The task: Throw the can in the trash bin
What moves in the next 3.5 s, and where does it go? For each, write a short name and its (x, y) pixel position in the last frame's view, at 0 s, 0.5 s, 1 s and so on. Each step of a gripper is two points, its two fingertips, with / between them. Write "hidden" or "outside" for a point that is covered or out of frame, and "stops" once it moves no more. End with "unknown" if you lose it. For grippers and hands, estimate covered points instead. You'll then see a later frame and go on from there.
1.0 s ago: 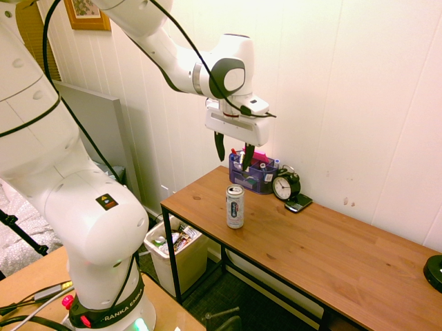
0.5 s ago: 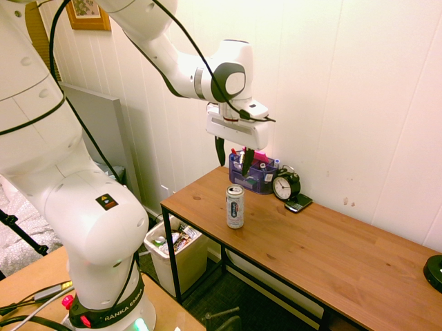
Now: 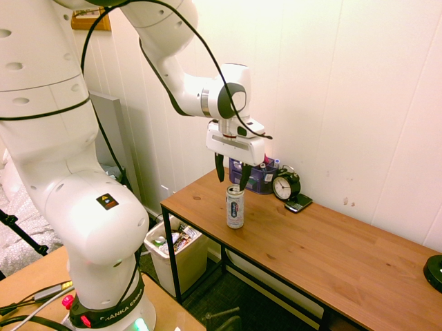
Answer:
silver drink can: (235, 207) (235, 207) (235, 207) (235, 206) (226, 185) (164, 135) (160, 133) (160, 133)
gripper: (242, 190)/(223, 181) (247, 203)/(229, 194) (243, 206)/(225, 198) (242, 209)/(229, 202) (224, 181)/(215, 177) (164, 129)/(156, 127) (160, 136)/(153, 134) (159, 131)/(149, 128)

